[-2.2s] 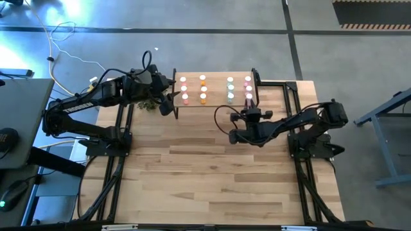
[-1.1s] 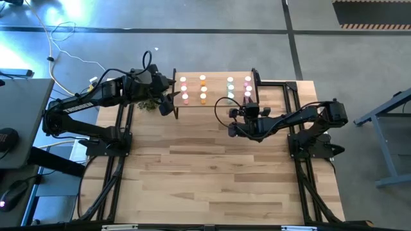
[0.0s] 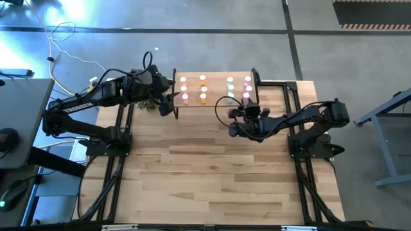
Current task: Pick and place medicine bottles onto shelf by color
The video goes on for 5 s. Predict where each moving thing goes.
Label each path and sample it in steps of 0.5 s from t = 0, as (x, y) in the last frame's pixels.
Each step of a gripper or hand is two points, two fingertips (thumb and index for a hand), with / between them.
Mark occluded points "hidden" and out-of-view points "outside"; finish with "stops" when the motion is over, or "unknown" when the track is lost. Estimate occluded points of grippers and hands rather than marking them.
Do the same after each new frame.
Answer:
robot's right gripper: (242, 99)/(248, 99) (240, 104)/(246, 104) (240, 108)/(245, 108) (243, 93)/(248, 92) (253, 64)/(259, 62) (246, 71)/(252, 70) (240, 88)/(245, 87) (238, 95)/(243, 94) (236, 98)/(240, 97) stops

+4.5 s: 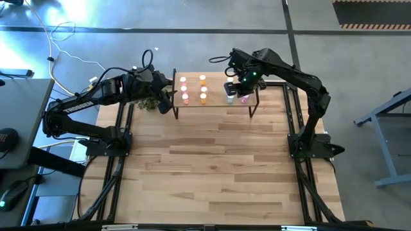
robot's right gripper: (238, 97)/(238, 97) (238, 99)/(238, 99) (241, 99)/(241, 99) (243, 98)/(243, 98) (243, 98)/(243, 98) (243, 97)/(243, 97) (242, 93)/(242, 93) (253, 93)/(253, 93) (241, 93)/(241, 93) stops

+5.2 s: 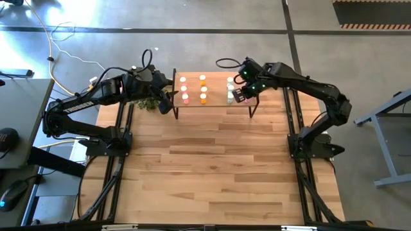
robot's left gripper: (174, 82)/(178, 91) (174, 82)/(178, 91) (174, 86)/(177, 94) (167, 101)/(169, 110) (157, 113)/(158, 121) (154, 120)/(154, 129) (160, 124)/(160, 132) stops
robot's right gripper: (243, 94)/(243, 94) (244, 95)/(244, 95) (238, 82)/(238, 82) (230, 67)/(230, 67) (226, 61)/(226, 61) (221, 69)/(221, 69) (206, 81)/(206, 81) (208, 75)/(208, 75) (209, 88)/(209, 88) (208, 96)/(208, 96) (206, 95)/(206, 95)

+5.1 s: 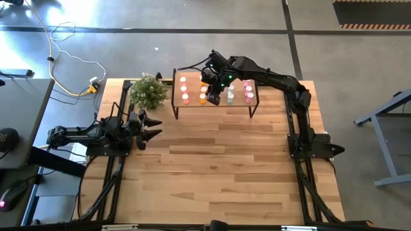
robot's right gripper: (206, 95)/(206, 95) (206, 92)/(206, 92) (208, 90)/(208, 90) (201, 86)/(201, 86) (215, 103)/(215, 103) (245, 122)/(245, 122) (255, 128)/(255, 128) (259, 128)/(259, 128) stops

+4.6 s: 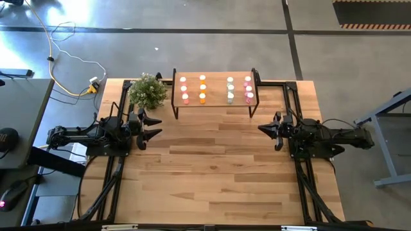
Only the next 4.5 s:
human hand: outside outside (0, 198)/(11, 188) (0, 199)/(9, 189) (0, 202)/(7, 193) (0, 208)/(8, 198) stops

